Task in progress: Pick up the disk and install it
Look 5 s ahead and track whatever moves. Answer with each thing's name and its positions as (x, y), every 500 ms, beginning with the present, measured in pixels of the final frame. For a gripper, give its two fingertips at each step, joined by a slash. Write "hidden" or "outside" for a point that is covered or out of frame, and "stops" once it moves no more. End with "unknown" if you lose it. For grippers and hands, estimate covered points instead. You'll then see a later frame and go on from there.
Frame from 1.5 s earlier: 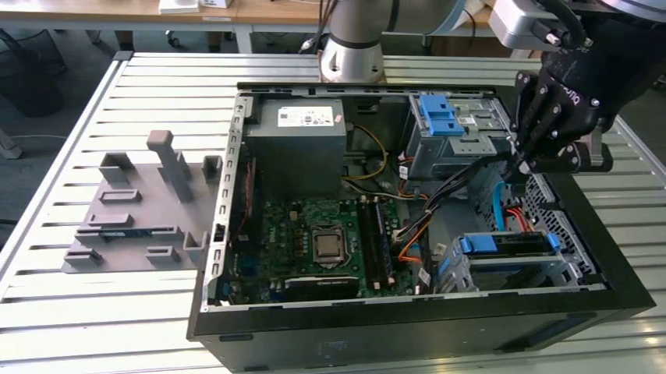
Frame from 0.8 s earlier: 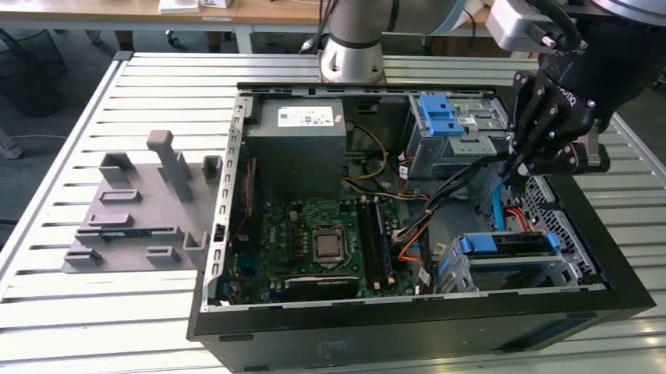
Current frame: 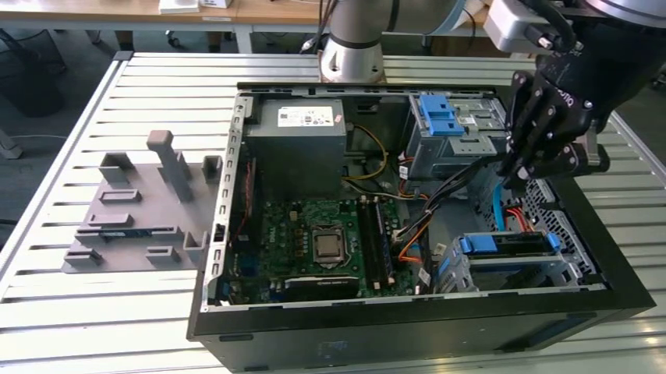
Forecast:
black robot gripper: (499, 179)/(510, 190) (499, 181)/(510, 192) (499, 182)/(511, 194) (500, 184)/(511, 196) (500, 186)/(511, 198) (501, 188)/(512, 199) (502, 189)/(512, 201) (502, 190)/(512, 202) stops

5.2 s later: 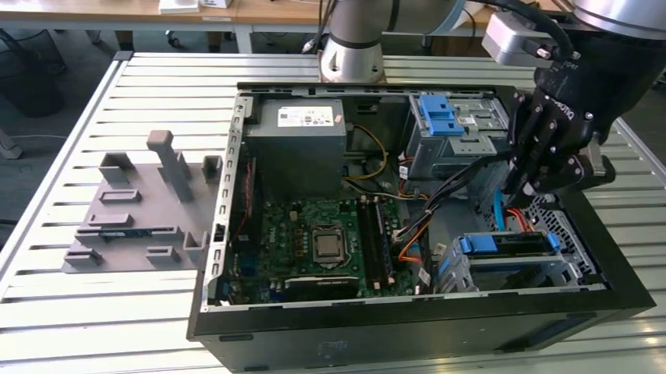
black robot gripper: (502, 195)/(511, 208) (501, 198)/(510, 210) (500, 201)/(508, 213) (500, 205)/(508, 216) (499, 209)/(507, 219) (498, 212)/(506, 222) (498, 215)/(505, 225) (498, 217)/(505, 228) (498, 220)/(505, 231) stops

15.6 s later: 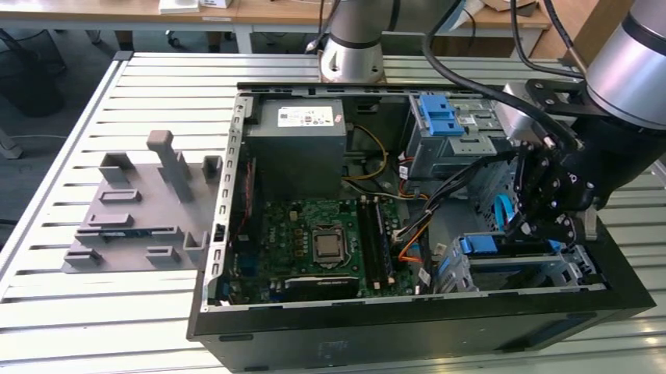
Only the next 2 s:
black robot gripper: (506, 229)/(511, 240) (506, 228)/(512, 239) (508, 226)/(515, 236) (512, 224)/(520, 233) (514, 222)/(522, 231)

